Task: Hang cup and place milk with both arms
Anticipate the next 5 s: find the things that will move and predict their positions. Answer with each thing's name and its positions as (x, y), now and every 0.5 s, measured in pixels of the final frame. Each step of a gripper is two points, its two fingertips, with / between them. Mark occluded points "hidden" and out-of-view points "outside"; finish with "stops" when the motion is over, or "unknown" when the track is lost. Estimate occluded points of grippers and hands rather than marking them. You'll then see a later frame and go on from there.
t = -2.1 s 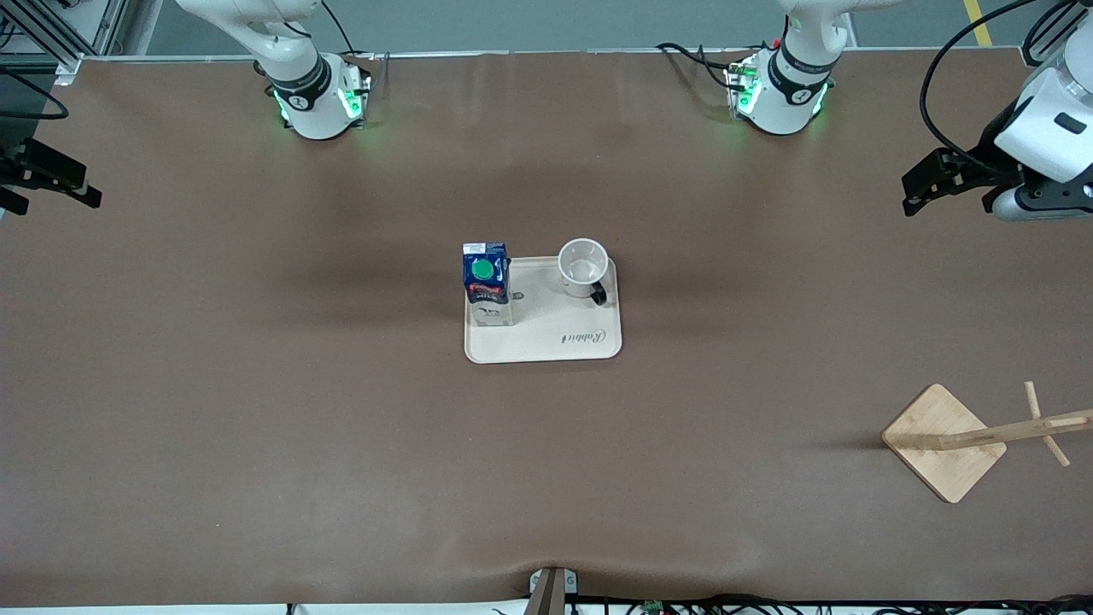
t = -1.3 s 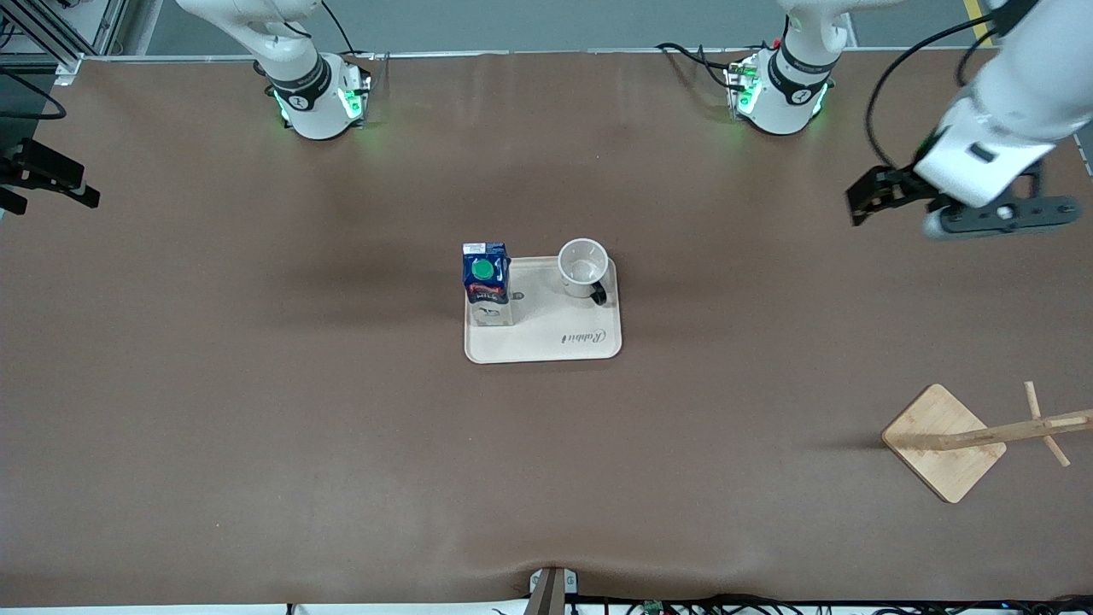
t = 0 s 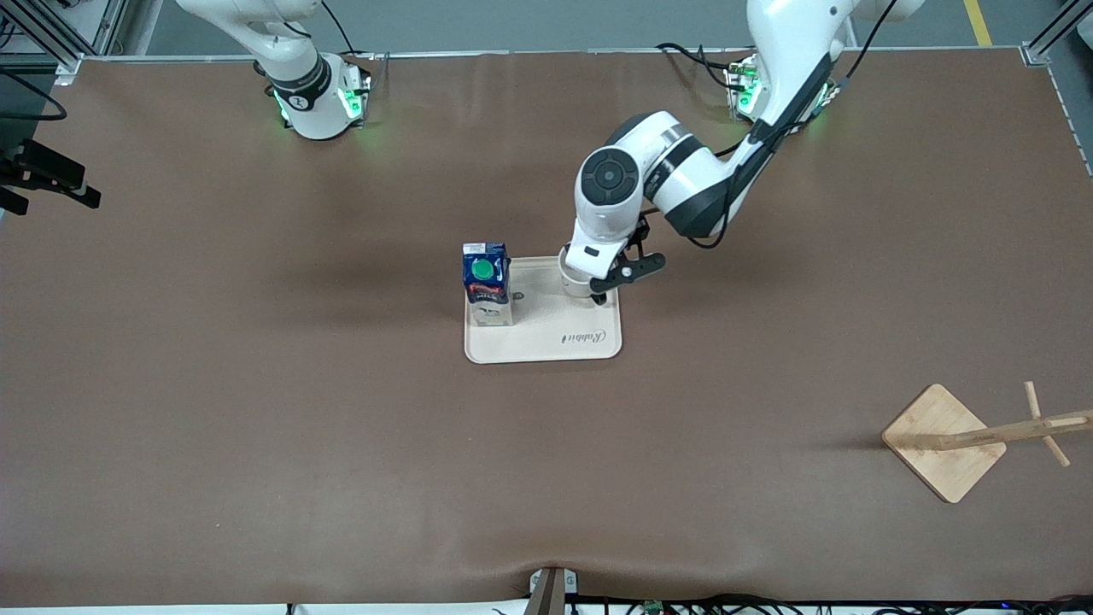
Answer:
white smiley mug: (584, 270) (583, 271) (577, 275) (624, 305) (735, 331) (875, 350) (962, 365) (996, 387) (1019, 396) (1025, 410) (1021, 437)
robot's left gripper: (589, 257)/(626, 242) (589, 253)/(613, 241) (597, 259)/(601, 257) (635, 286)/(638, 284) (765, 318)/(769, 317) (913, 338)/(918, 337) (1004, 353)/(1010, 352) (1027, 371)/(1031, 370) (1046, 379)/(1050, 378) (1048, 379)/(1051, 377) (1019, 388)/(1050, 375)
robot's right gripper: (29, 208)/(96, 202) (31, 210)/(98, 203) (37, 216)/(102, 210) (42, 217)/(106, 211) (52, 222)/(115, 216) (47, 214)/(110, 208) (35, 203)/(101, 193) (72, 198)/(135, 185) (145, 191)/(205, 180) (231, 191)/(291, 185) (323, 202)/(383, 196)

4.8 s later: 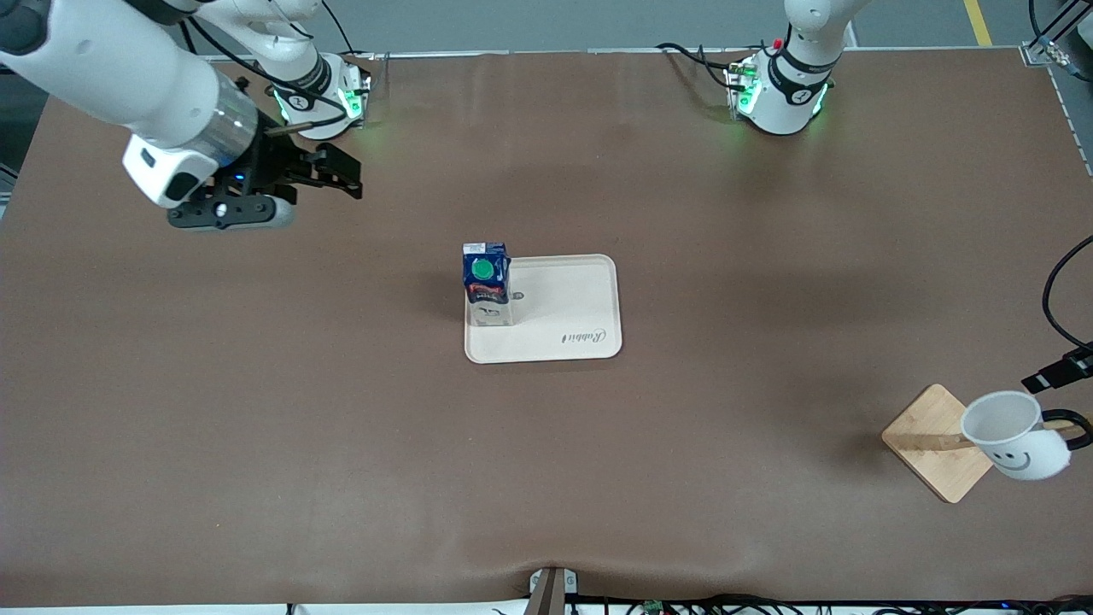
blue and white milk carton: (487, 284) (487, 284) (487, 284) (487, 284) (487, 284) (490, 286) (472, 285) (385, 279) (268, 285) (237, 285) (230, 286)
robot's left gripper: (1030, 386)/(1049, 377) (995, 352)/(1056, 338) (1001, 283)/(1077, 269) (993, 251)/(1075, 239) (997, 203)/(1078, 193) (988, 185)/(1067, 176) (975, 186)/(1052, 178) (969, 187)/(1045, 180) (930, 188)/(1006, 186) (916, 195)/(992, 194) (916, 194)/(991, 193)
robot's right gripper: (299, 197)/(359, 192) (378, 224)/(435, 219) (417, 253)/(471, 251) (445, 277)/(496, 277) (455, 270)/(505, 269) (456, 271)/(503, 270) (467, 266)/(507, 268) (345, 257)/(386, 260) (225, 277)/(264, 278) (172, 286)/(206, 282) (188, 279)/(219, 277)

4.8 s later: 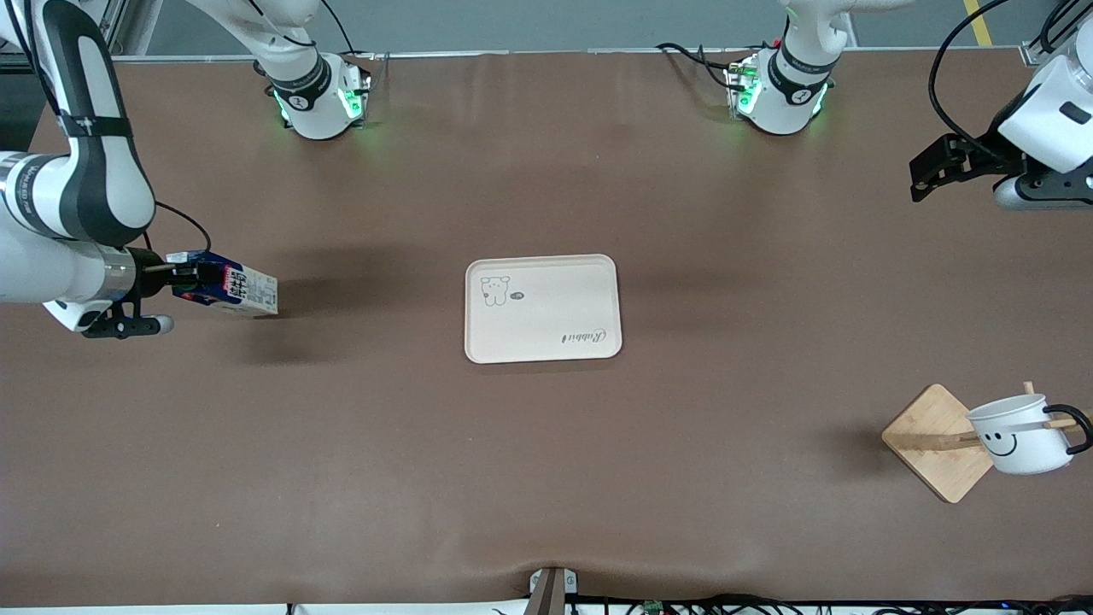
robot's left gripper: (916, 195)/(992, 195) (913, 193)/(989, 192) (911, 196)/(986, 196) (918, 196)/(993, 195) (928, 194)/(1004, 192) (934, 194)/(1011, 189) (937, 194)/(1013, 189) (937, 194)/(1014, 188) stops
robot's right gripper: (186, 278)/(219, 276) (189, 278)/(220, 278) (182, 276)/(217, 278) (181, 277)/(223, 279) (183, 277)/(225, 279) (181, 279)/(224, 281) (178, 282)/(221, 283) (143, 306)/(190, 301) (70, 325)/(135, 302) (32, 198)/(104, 188) (25, 154)/(98, 150)

